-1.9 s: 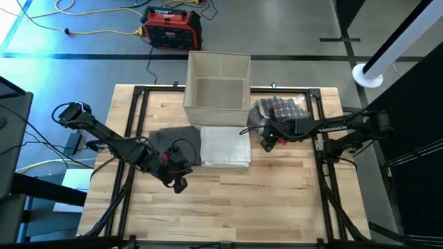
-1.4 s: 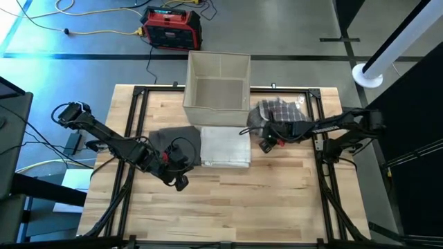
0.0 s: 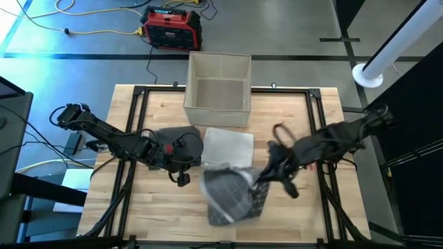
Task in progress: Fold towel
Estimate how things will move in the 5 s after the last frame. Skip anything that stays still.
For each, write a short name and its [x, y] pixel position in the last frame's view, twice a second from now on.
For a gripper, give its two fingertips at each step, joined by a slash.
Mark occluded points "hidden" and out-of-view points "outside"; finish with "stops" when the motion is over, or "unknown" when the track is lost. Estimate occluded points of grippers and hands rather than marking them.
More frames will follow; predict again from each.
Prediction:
grey checked towel: [235, 194] [238, 190] [241, 186] stops
left gripper: [193, 160]/[192, 163] [194, 160]/[193, 162] [194, 159]/[193, 162] [200, 164]/[199, 168] [212, 177]/[212, 185] [222, 185]/[220, 197] [227, 180]/[227, 194] [226, 171]/[230, 185] [224, 170]/[230, 182] [222, 172]/[226, 184] [220, 173]/[223, 186]
right gripper: [255, 179]/[257, 182] [251, 167]/[253, 170] [247, 154]/[249, 157] [252, 139]/[252, 146] [269, 125]/[266, 138] [285, 128]/[280, 141] [294, 126]/[290, 138] [297, 124]/[291, 135] [294, 125]/[289, 135] [281, 130]/[277, 141] [268, 136]/[265, 147]

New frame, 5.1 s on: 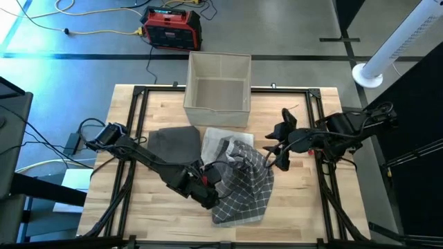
left gripper: [219, 174]/[222, 186] [216, 186]/[218, 198] [211, 195]/[213, 206] [212, 188]/[216, 197] [210, 190]/[214, 198] [207, 190]/[211, 199] [208, 187]/[211, 196] [208, 188]/[210, 198] stops
right gripper: [265, 137]/[263, 148] [249, 140]/[248, 153] [235, 142]/[236, 156] [235, 143]/[236, 157] [233, 147]/[234, 156] [235, 146]/[236, 152] [238, 143]/[238, 150] [234, 148]/[235, 157] [231, 152]/[232, 163] [239, 153]/[240, 164] [234, 159]/[236, 163]

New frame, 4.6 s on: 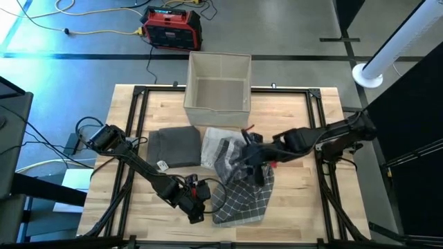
grey checked towel: [243, 183] [243, 183] [243, 183] [244, 179] [244, 179] [244, 178] [244, 178] [244, 178] [245, 180] [248, 176] [240, 185]
left gripper: [209, 189]/[209, 201] [209, 189]/[209, 201] [209, 188]/[209, 200] [223, 178]/[222, 191] [222, 182]/[221, 196] [221, 174]/[219, 188] [219, 174]/[217, 187] [219, 178]/[219, 181] [209, 181]/[209, 184] [180, 169]/[179, 172] [155, 178]/[154, 181]
right gripper: [241, 154]/[242, 164] [233, 160]/[234, 163] [237, 156]/[238, 159] [260, 143]/[260, 146] [261, 144]/[262, 147] [262, 144]/[262, 147] [262, 144]/[262, 147] [262, 144]/[262, 147] [267, 147]/[268, 150] [280, 152]/[280, 155] [291, 172]/[291, 174]

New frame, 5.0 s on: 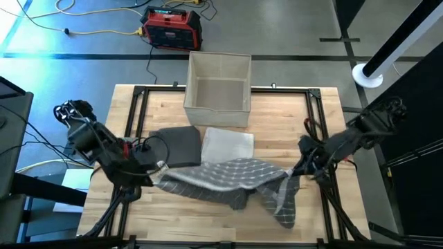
grey checked towel: [240, 185] [247, 186] [254, 187] [262, 187] stops
left gripper: [155, 178]/[154, 181] [170, 180]/[170, 183] [196, 176]/[195, 179] [222, 172]/[221, 175] [208, 175]/[206, 183] [195, 178]/[192, 191] [179, 195]/[178, 209] [163, 217]/[164, 231] [158, 220]/[159, 234] [158, 219]/[160, 233] [164, 210]/[167, 223]
right gripper: [291, 172]/[291, 174] [283, 165]/[284, 168] [292, 166]/[292, 170] [300, 166]/[301, 172] [296, 156]/[297, 164] [292, 145]/[294, 157] [265, 162]/[268, 175] [226, 196]/[229, 210] [210, 212]/[213, 223] [211, 213]/[212, 216] [215, 191]/[216, 194]

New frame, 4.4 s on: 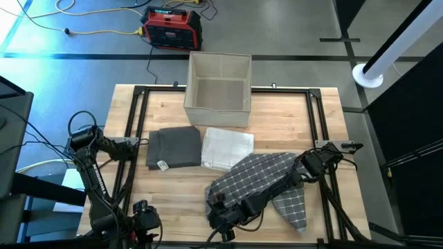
grey checked towel: [262, 187] [263, 187] [265, 187] [259, 181] [259, 182] [260, 183] [260, 184] [260, 185] [252, 186] [240, 187] [232, 178]
left gripper: [156, 221]/[159, 235] [163, 212]/[165, 225] [170, 204]/[172, 215] [183, 198]/[188, 207] [198, 192]/[202, 199] [205, 185]/[208, 192] [208, 181]/[211, 186] [208, 186]/[209, 188] [194, 193]/[195, 196] [173, 185]/[173, 188] [150, 163]/[150, 166]
right gripper: [210, 217]/[212, 221] [214, 195]/[215, 198] [217, 173]/[218, 176] [238, 143]/[239, 146] [245, 150]/[245, 152] [247, 157]/[247, 160] [248, 160]/[248, 163] [249, 163]/[249, 166] [258, 170]/[259, 172] [288, 174]/[288, 176] [319, 165]/[319, 168]

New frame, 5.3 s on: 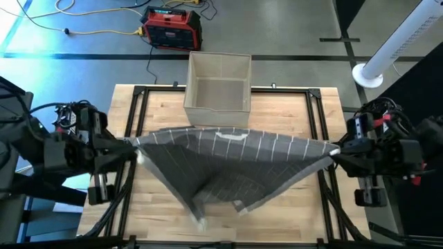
grey checked towel: [229, 166] [242, 193] [270, 216] [313, 223] [306, 218] [304, 216] [302, 218] [300, 219] [299, 219] [295, 219] [271, 205]
left gripper: [136, 147]/[136, 151] [132, 187]/[132, 190] [144, 207]/[144, 210] [165, 187]/[165, 190] [219, 187]/[219, 191] [256, 174]/[255, 182] [268, 174]/[264, 184] [268, 183]/[264, 195] [260, 191]/[258, 202] [247, 205]/[246, 208] [207, 198]/[207, 201]
right gripper: [332, 152]/[332, 156] [387, 210]/[387, 213] [393, 228]/[393, 231] [370, 203]/[370, 207] [360, 198]/[360, 201] [349, 198]/[349, 201] [341, 202]/[341, 206] [339, 205]/[339, 209] [339, 206]/[339, 209] [337, 206]/[337, 209] [327, 186]/[327, 189]

